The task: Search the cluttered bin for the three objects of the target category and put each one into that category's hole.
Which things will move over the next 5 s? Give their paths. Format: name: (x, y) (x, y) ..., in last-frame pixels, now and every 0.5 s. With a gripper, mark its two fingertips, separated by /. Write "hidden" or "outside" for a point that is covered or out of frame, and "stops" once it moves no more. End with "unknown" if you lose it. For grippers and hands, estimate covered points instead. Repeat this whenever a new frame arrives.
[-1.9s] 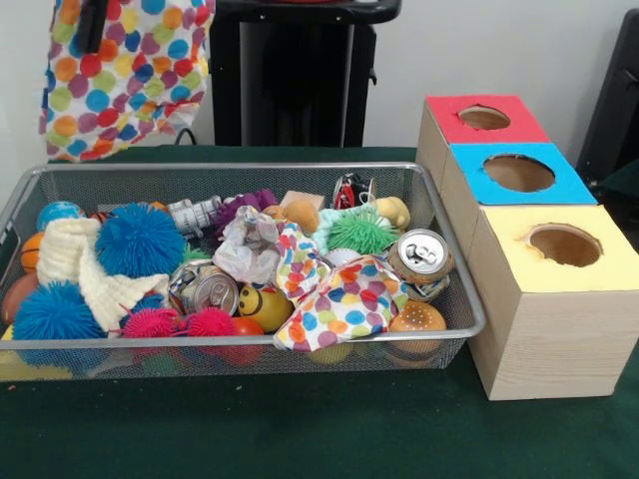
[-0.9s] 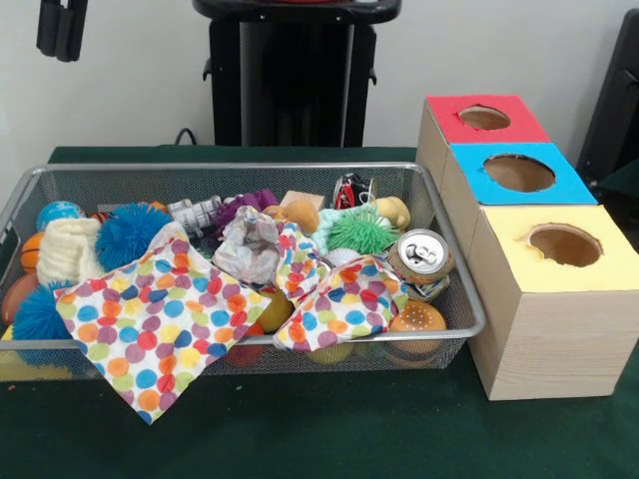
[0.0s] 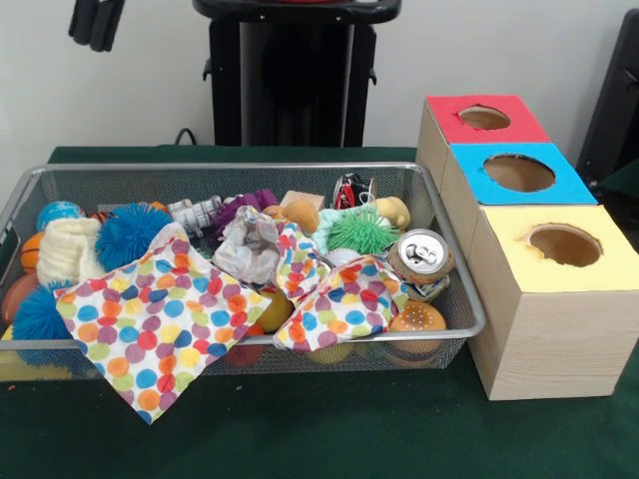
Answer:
gripper: (79, 39)/(79, 39) (147, 30)/(147, 30) (166, 44)/(166, 44) (185, 67)/(185, 67) (244, 101)/(244, 101) (258, 115)/(258, 115) (251, 122)/(251, 122) (222, 140)/(222, 140) (238, 162)/(238, 162) (319, 190)/(319, 190) (352, 221)/(352, 221)

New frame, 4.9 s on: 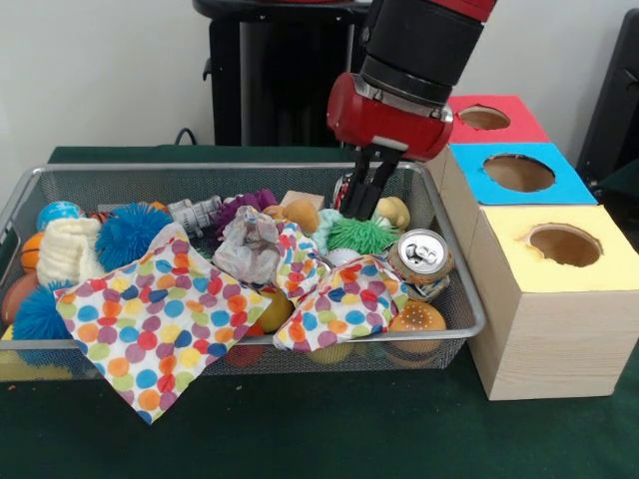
folded polka-dot napkin: (344, 304) (344, 304) (344, 304) (344, 304) (346, 304) (352, 301) (347, 304) (350, 304) (373, 306) (409, 307) (424, 328)
gripper: (352, 215)/(352, 215) (350, 242)/(350, 242) (330, 261)/(324, 260) (336, 261)/(297, 253) (343, 255)/(305, 245) (392, 265)/(356, 255) (371, 286)/(329, 275) (280, 313)/(236, 303) (305, 310)/(264, 299) (399, 297)/(361, 286) (338, 290)/(300, 277)

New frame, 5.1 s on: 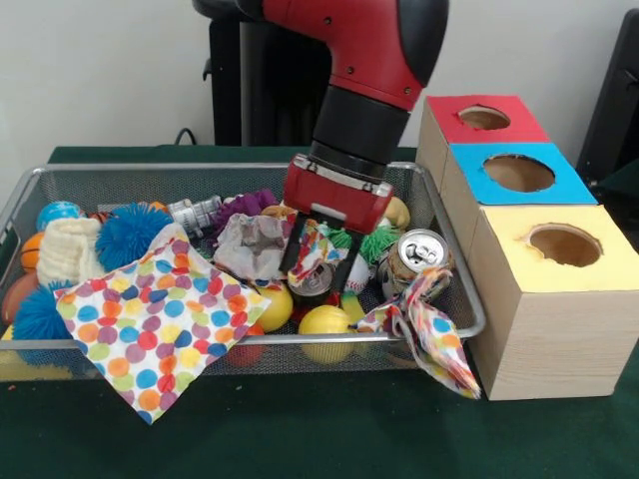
folded polka-dot napkin: (424, 331) (420, 349) (374, 396) (361, 439) (381, 453) stops
crumpled polka-dot napkin: (277, 249) (282, 247) (285, 245) (279, 249) (277, 252) (272, 252) (270, 251) (272, 251) (281, 240) (287, 204) (284, 164)
brown plush animal: (293, 217) (290, 217) (290, 218) (288, 219) (288, 219) (288, 219) (288, 219) (288, 218) (288, 217) hidden (294, 203)
gripper: (326, 288)/(288, 274) (326, 271)/(291, 257) (329, 268)/(296, 254) (323, 273)/(289, 259) (321, 279)/(287, 264) (313, 283)/(291, 274) (302, 282)/(302, 282) (305, 280)/(305, 280) (316, 256)/(316, 256) (317, 191)/(317, 191) (307, 157)/(307, 157)

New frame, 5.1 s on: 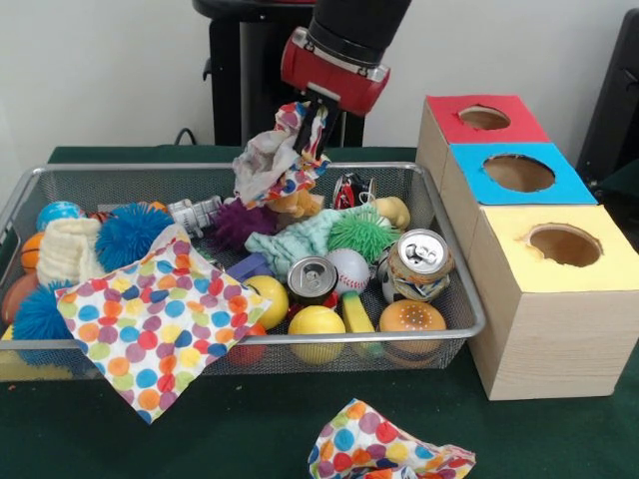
crumpled polka-dot napkin: (283, 158) (267, 150) (243, 148) (247, 155) (251, 164) (236, 153) (203, 130) (208, 127) (215, 131) (201, 123) (198, 108)
gripper: (302, 154)/(302, 154) (260, 147)/(260, 147) (230, 147)/(230, 147) (237, 156)/(237, 156) (243, 165)/(243, 165) (217, 156)/(217, 156) (177, 128)/(177, 128) (183, 122)/(183, 122) (192, 127)/(192, 127) (177, 119)/(177, 119) (175, 105)/(175, 105)

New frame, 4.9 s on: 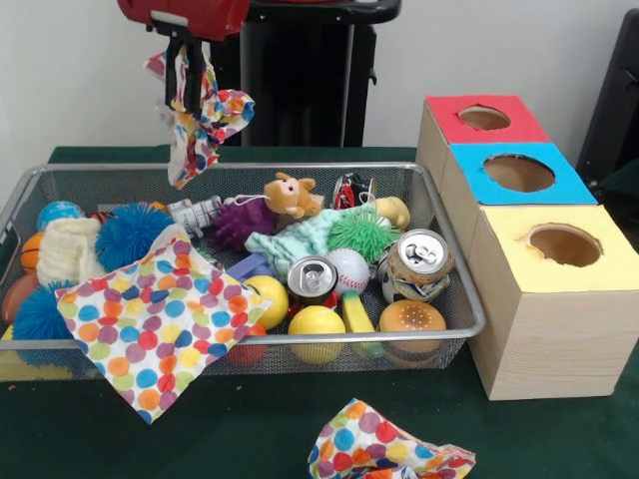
crumpled polka-dot napkin: (200, 113) (191, 91) (165, 80) (158, 81) (173, 87) (184, 110) (243, 209) (255, 227) stops
gripper: (174, 107)/(174, 107) (167, 91)/(167, 91) (132, 73)/(132, 73) (128, 74)/(128, 74) (148, 79)/(148, 79) (149, 77)/(129, 75) (129, 73)/(86, 69) (129, 73)/(85, 69) (176, 97)/(128, 85) (258, 113)/(213, 101) (256, 170)/(208, 162)

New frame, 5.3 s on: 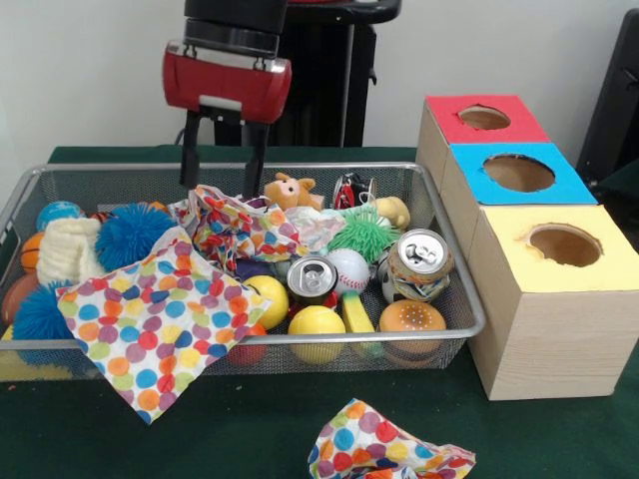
brown plush animal: (293, 197) (293, 197) (293, 197) (293, 197) (292, 197) (291, 196) (293, 193) (297, 197) (298, 206) (298, 212) (297, 213)
gripper: (235, 196)/(189, 188) (260, 199)/(220, 190) (268, 190)/(230, 180) (250, 193)/(211, 181) (271, 213)/(235, 203) (289, 215)/(256, 205) (304, 213)/(273, 203) (300, 226)/(268, 217) (298, 241)/(267, 233) (283, 248)/(279, 247) (279, 249)/(279, 249)

